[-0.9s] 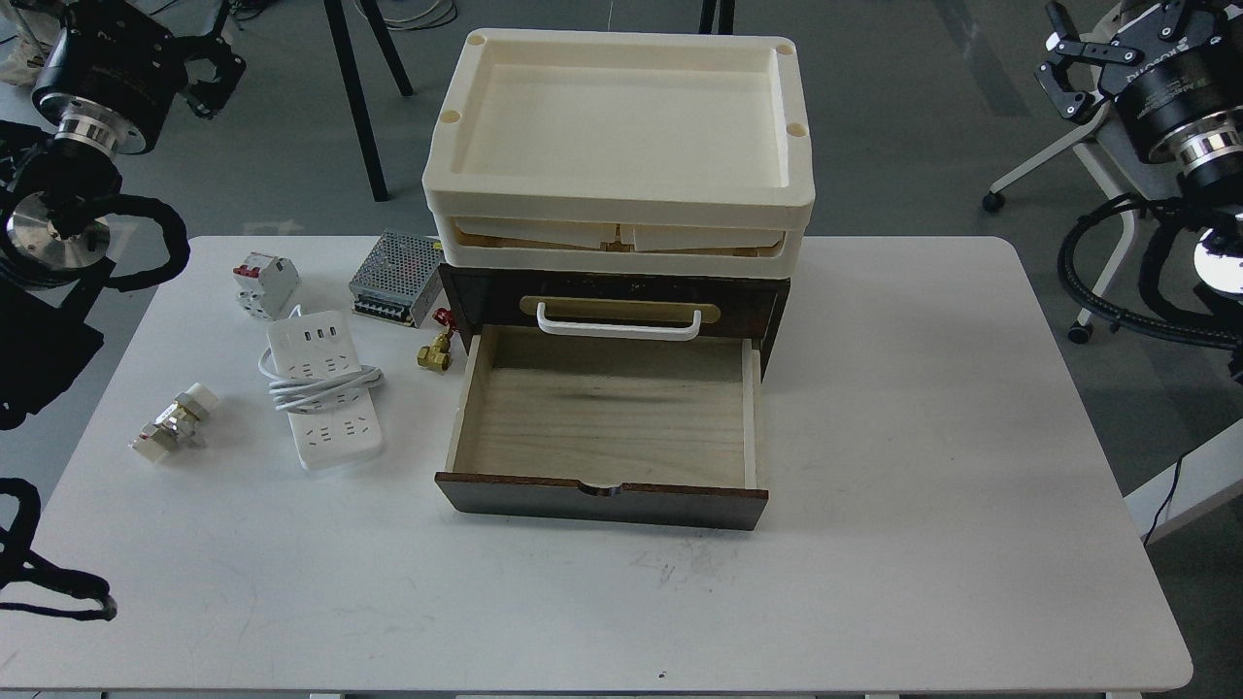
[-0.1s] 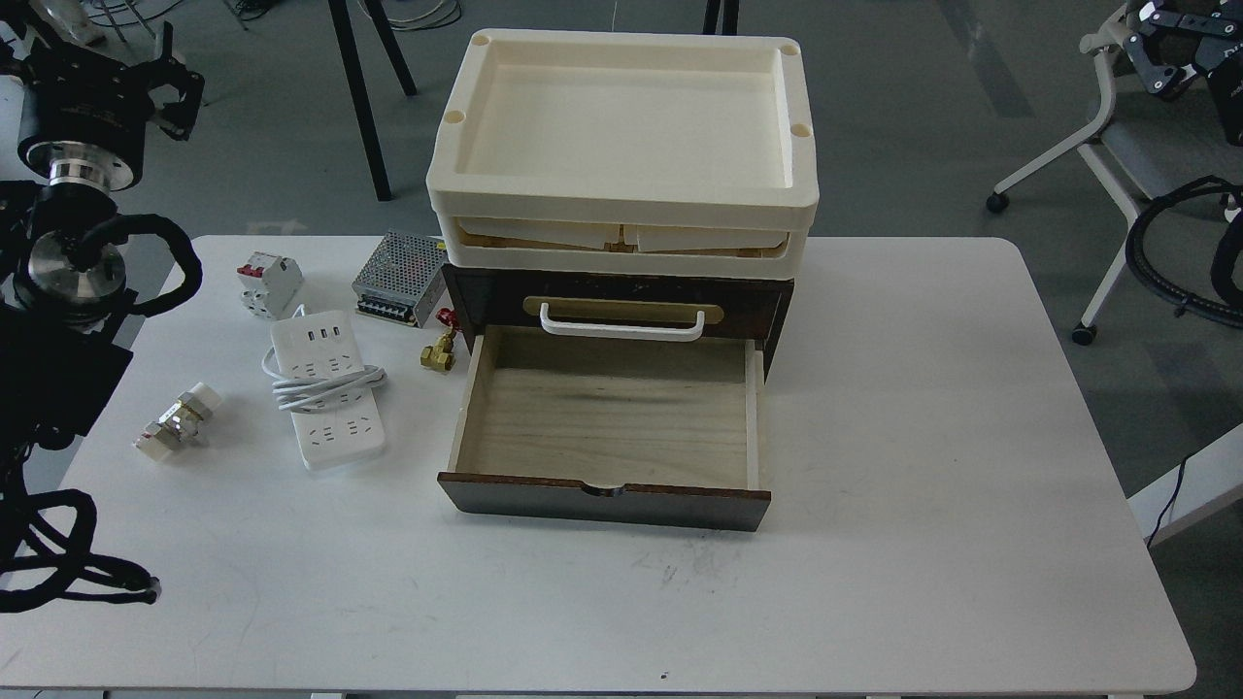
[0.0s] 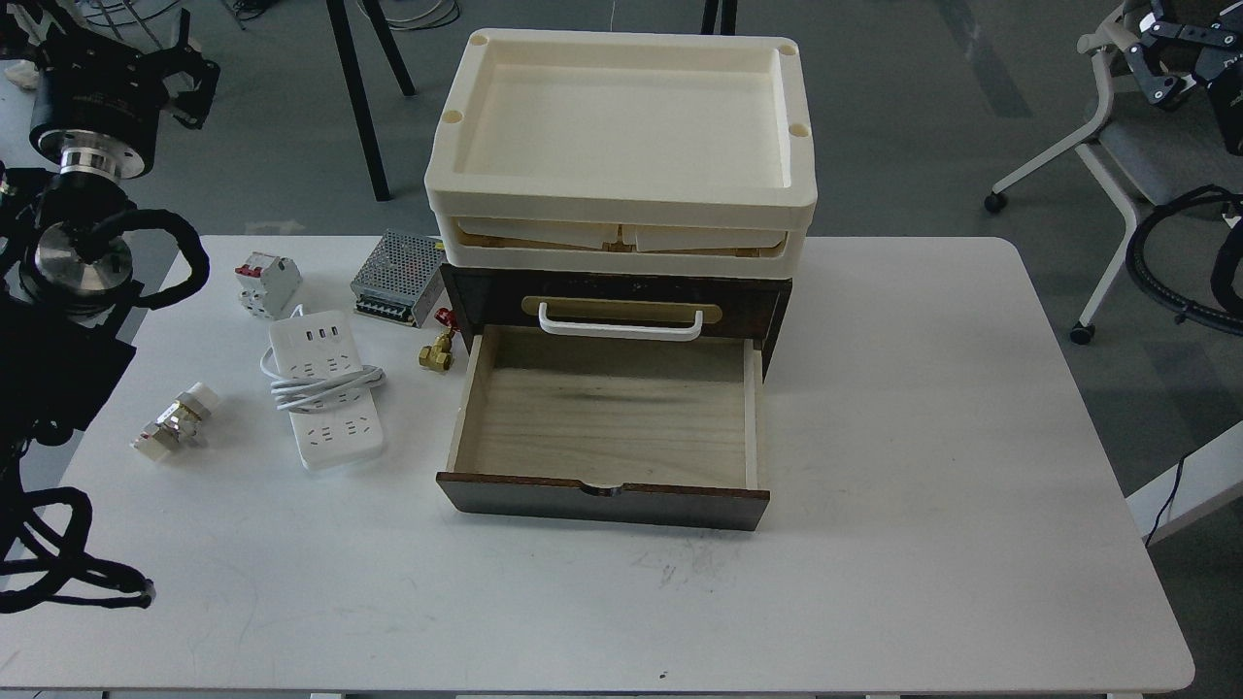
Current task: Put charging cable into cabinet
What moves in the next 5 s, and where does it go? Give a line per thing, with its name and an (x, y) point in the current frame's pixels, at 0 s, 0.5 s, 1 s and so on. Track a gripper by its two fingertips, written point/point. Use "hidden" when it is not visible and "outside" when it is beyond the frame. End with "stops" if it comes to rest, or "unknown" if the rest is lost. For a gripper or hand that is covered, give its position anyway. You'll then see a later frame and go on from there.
white power strip with wrapped cable: (324, 386) (324, 386) (324, 386) (324, 386) (328, 389) (332, 392) (300, 348) (396, 352) (553, 386) (581, 384) (604, 411)
left gripper: (184, 12)/(47, 0) (296, 136)/(270, 120) (335, 262)/(307, 228) (355, 382)/(303, 332) (355, 389)/(325, 356) (348, 385)/(335, 362) (296, 321)/(290, 307) (375, 311)/(373, 301) (527, 345)/(524, 333) (559, 347)/(555, 336) (570, 367)/(574, 351)
right gripper: (1150, 2)/(1241, 0) (1182, 47)/(1241, 44) outside outside outside outside outside outside outside outside outside

